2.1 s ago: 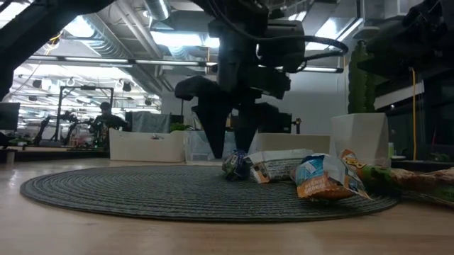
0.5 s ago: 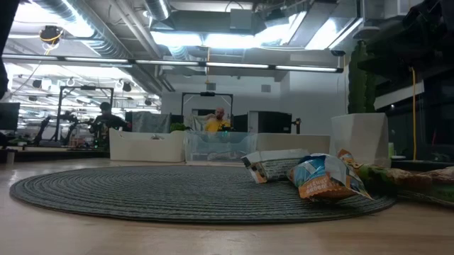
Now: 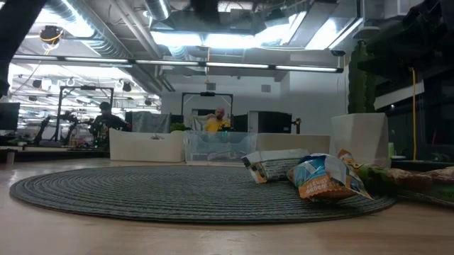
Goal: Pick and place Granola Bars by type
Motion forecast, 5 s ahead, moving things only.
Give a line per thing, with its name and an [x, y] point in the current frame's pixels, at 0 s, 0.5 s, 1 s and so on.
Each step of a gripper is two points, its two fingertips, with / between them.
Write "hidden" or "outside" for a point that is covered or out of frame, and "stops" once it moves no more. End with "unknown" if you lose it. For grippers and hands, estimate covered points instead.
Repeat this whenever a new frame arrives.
dark blue granola bar: [206, 23] [213, 118] [211, 152] stops
robot's left gripper: [219, 28]/[220, 28] [213, 121]/[214, 121] [207, 123]/[210, 124] [218, 61]/[224, 56] outside [281, 5]/outside [267, 121]/[280, 111] [221, 53]/[228, 38] outside outside outside
robot's right gripper: [369, 50]/[360, 67] [369, 51]/[360, 68] [369, 52]/[360, 68] [369, 52]/[360, 68] [369, 52]/[360, 68] [369, 51]/[360, 67] [372, 47]/[361, 64] [370, 53]/[353, 70] [346, 40]/[330, 53] [332, 49]/[294, 61] [309, 159]/[266, 152]

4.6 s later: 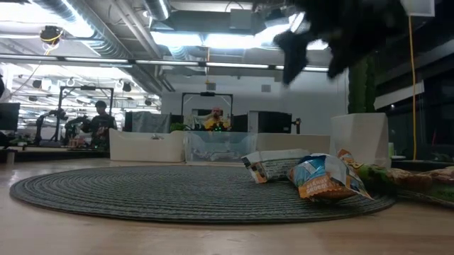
white granola bar: [277, 165] [277, 165] [277, 162] [267, 65] hidden hidden [280, 101] [281, 114] hidden hidden hidden
robot's right gripper: [330, 75]/[288, 82] [311, 170]/[268, 162] [295, 177]/[288, 176] [264, 84]/[263, 84] outside [283, 2]/[283, 3] [283, 89]/[283, 89] [291, 121]/[292, 121] [292, 120]/[299, 121] [289, 18]/[280, 42] outside

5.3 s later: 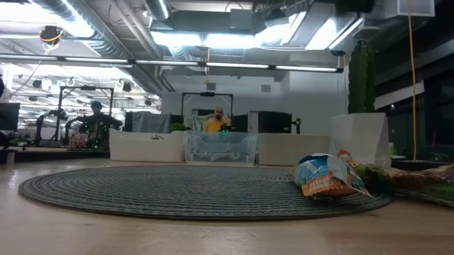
green granola bar: [402, 182] [402, 182] [398, 174] [378, 131] [357, 89] [341, 55] hidden hidden [287, 106] [281, 125] hidden
blue and orange granola bar: [328, 176] [328, 176] [329, 176] [332, 176] [336, 176] stops
round gray woven placemat: [206, 192] [206, 192] [206, 192] [210, 192] [214, 192] stops
robot's right gripper: outside/[339, 12] [346, 97]/[360, 108] [352, 138]/[368, 140] [365, 188]/[376, 184] [372, 162]/[372, 162] [307, 23]/[308, 24] outside [286, 25]/[287, 26] [289, 114]/[290, 113] [284, 107]/[288, 106] [299, 33]/[291, 47]

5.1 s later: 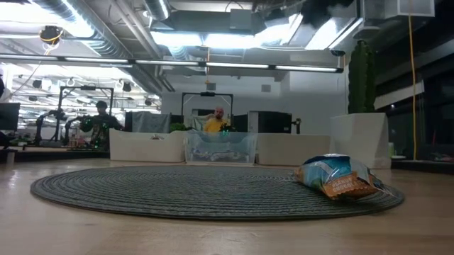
blue and orange granola bar: [338, 176] [338, 176] [338, 176] [338, 176] [338, 176] [340, 176] [305, 171] [294, 106] hidden hidden hidden
robot's right gripper: [315, 11]/[301, 29] outside outside [349, 73]/[290, 83] [354, 158]/[307, 156] [343, 171]/[297, 167] [321, 177]/[311, 176] [272, 48]/[272, 48] outside outside [292, 49]/[292, 49]

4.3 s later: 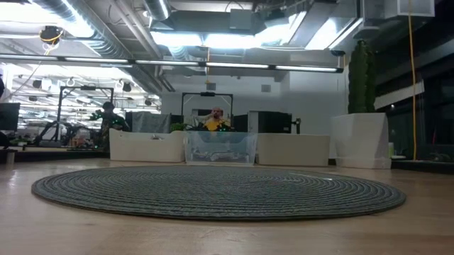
robot's left gripper: outside outside outside outside outside outside outside outside outside outside [116, 21]/outside
robot's right gripper: outside [294, 8]/[294, 8] [297, 86]/[297, 86] [302, 96]/[302, 96] [296, 113]/[296, 113] [296, 128]/[296, 128] [286, 103]/[289, 106] outside/[302, 3] outside outside outside

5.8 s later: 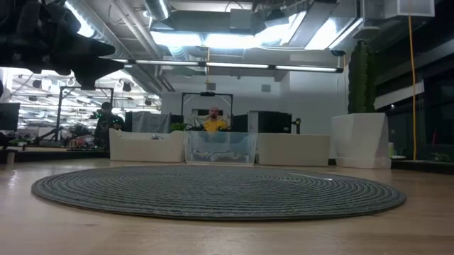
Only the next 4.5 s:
robot's right gripper: outside outside/[295, 4] [329, 15]/[317, 27] [377, 26]/[358, 39] [423, 11]/[398, 25] [420, 69]/[395, 79] [421, 83]/[395, 92] [418, 92]/[393, 100] [413, 99]/[389, 106] [388, 46]/[369, 57]

